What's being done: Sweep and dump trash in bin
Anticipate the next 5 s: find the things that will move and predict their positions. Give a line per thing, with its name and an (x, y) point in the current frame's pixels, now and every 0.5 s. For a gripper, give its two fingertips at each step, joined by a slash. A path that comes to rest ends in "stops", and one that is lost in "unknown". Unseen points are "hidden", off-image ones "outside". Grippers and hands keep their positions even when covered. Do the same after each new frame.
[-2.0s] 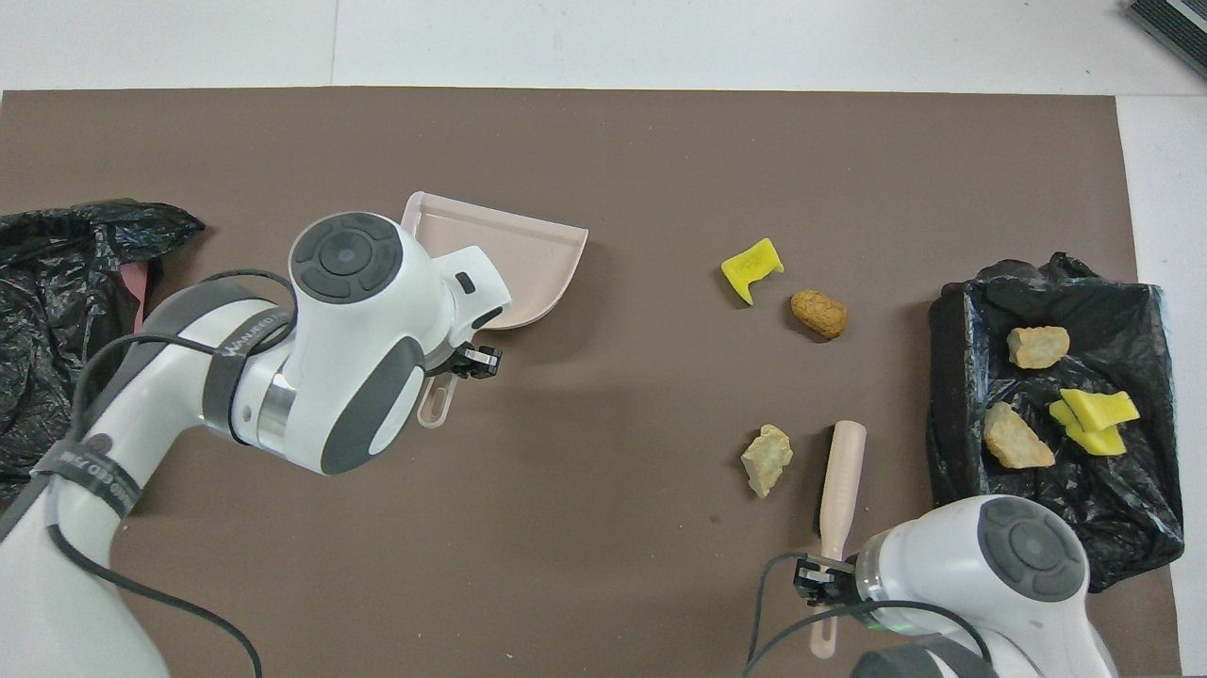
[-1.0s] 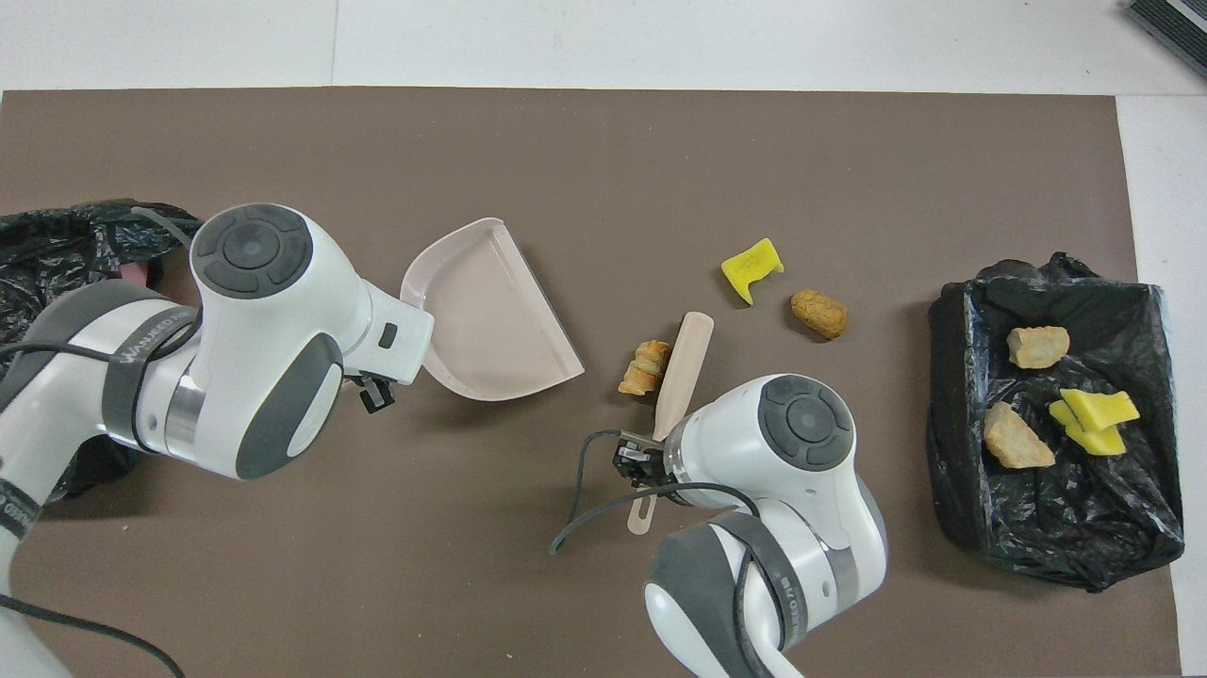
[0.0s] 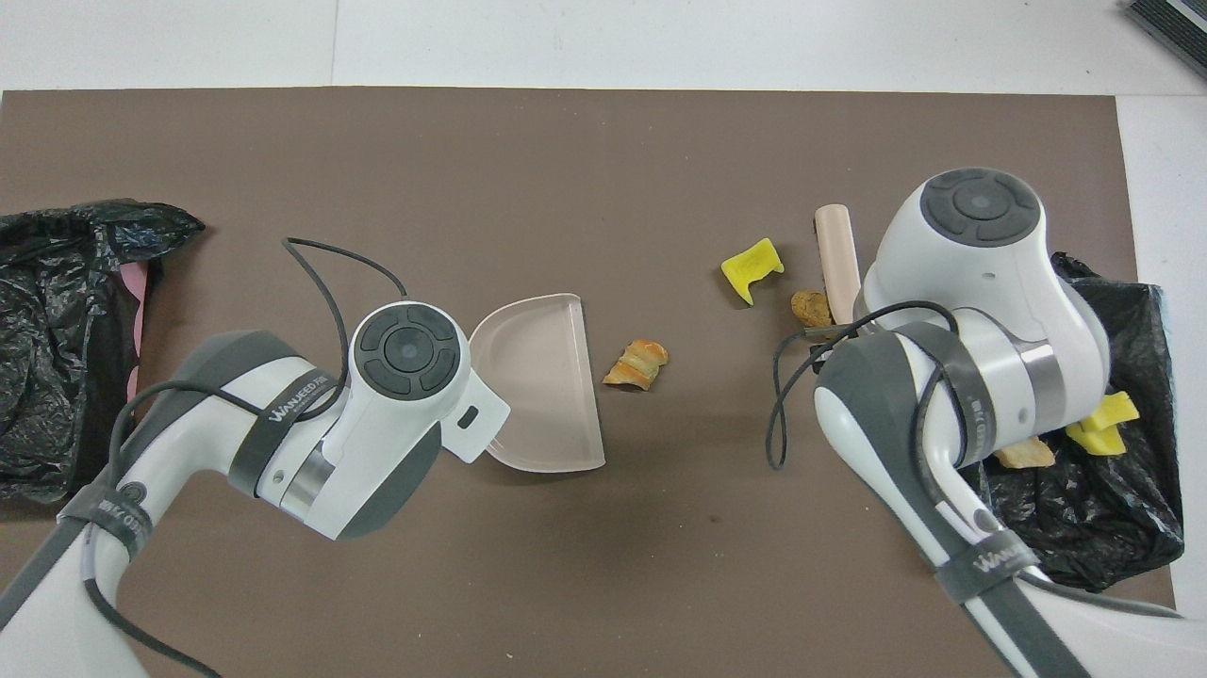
beige dustpan: (519, 386) (521, 389) (524, 403) (522, 405) (516, 399) (495, 366) (393, 313) (242, 273) (87, 273) (4, 290) hidden
beige hand brush: (847, 313) (871, 317) (787, 343) (656, 384) (614, 422) (672, 426) (637, 490) (578, 543) (558, 548) stops
yellow sponge scrap: (751, 267) (748, 268) (701, 287) (576, 338) (504, 364) (479, 333) (381, 278) (231, 235) (102, 232) hidden hidden
brown oval nugget: (818, 313) (814, 314) (746, 335) (614, 383) (541, 404) (521, 373) (422, 323) (273, 284) (120, 285) (4, 313) hidden
striped bread piece: (636, 363) (636, 363) (628, 369) (582, 404) (529, 450) (503, 418) (401, 371) (251, 337) (128, 333) hidden hidden
robot's left gripper: (420, 409)/(418, 385) (424, 413)/(421, 389) (428, 429)/(425, 405) (428, 432)/(425, 408) (433, 437)/(428, 414) (405, 405)/(399, 382) (290, 340)/(286, 315) (111, 304)/(109, 278) outside outside outside
robot's right gripper: (866, 384)/(843, 385) (902, 372)/(881, 376) (825, 391)/(807, 400) (683, 443)/(666, 453) (640, 481)/(621, 489) (712, 508)/(688, 513) (663, 576)/(640, 579) (592, 611)/(571, 613) (570, 621)/(549, 622) (582, 600)/(539, 600) (709, 510)/(656, 502)

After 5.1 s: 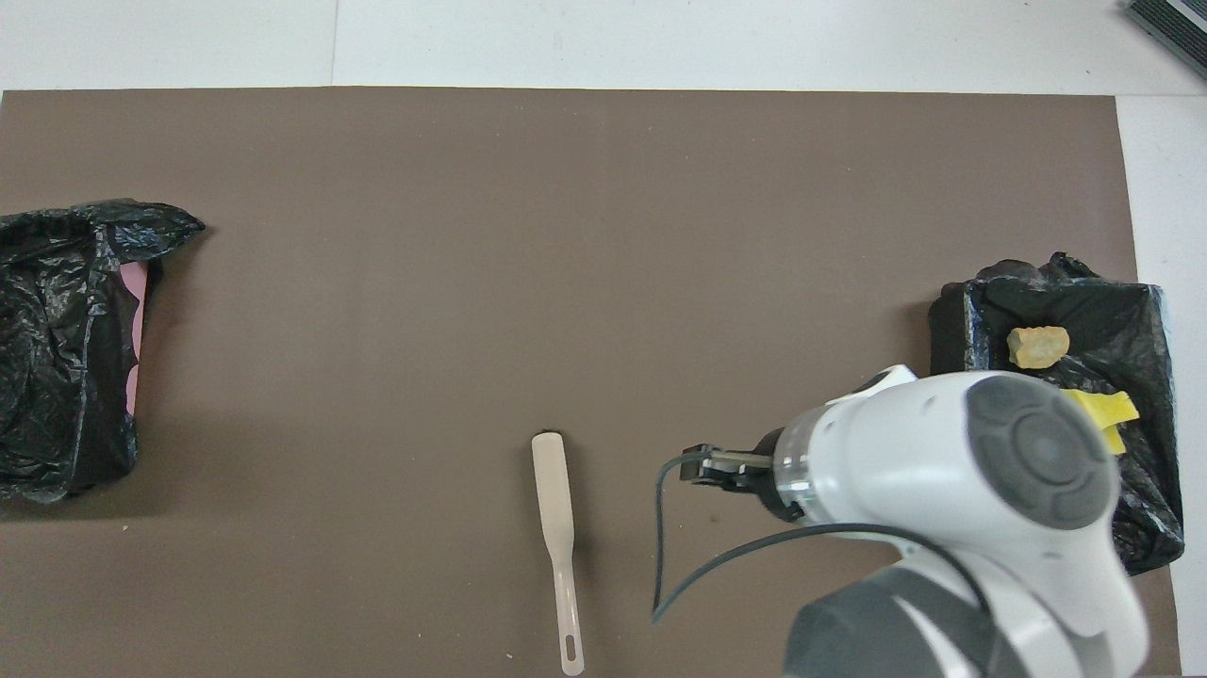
beige dustpan: hidden hidden hidden hidden hidden hidden (83, 341) (220, 312) (362, 285) (481, 273) (541, 271)
robot's left gripper: outside outside outside outside outside outside outside (137, 415)/(111, 397) (328, 392)/(298, 385) (485, 375)/(458, 372) (542, 352)/(519, 351)
robot's right gripper: (767, 486)/(699, 474) (964, 404)/(866, 389) (1079, 321)/(961, 311) (1084, 320)/(972, 303) (1093, 319)/(980, 302) (1103, 316)/(990, 298) (1135, 311)/(1018, 298) (1150, 308)/(1034, 298) stops

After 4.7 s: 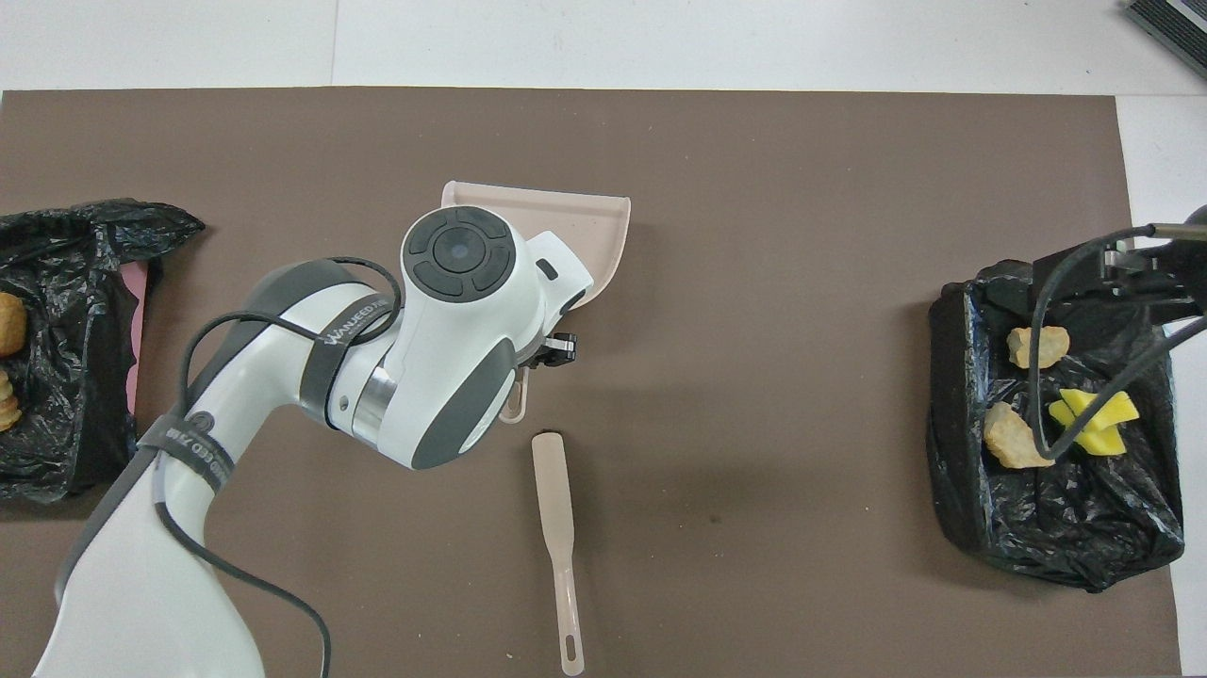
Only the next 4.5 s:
robot's left gripper: (530, 358)/(505, 355) (555, 355)/(532, 354) (567, 334)/(502, 335) (489, 258)/(415, 270) (340, 236)/(256, 240) (234, 234)/(140, 236) (179, 263)/(81, 264) (137, 295)/(31, 296) (139, 302)/(33, 302) (142, 305)/(35, 305)

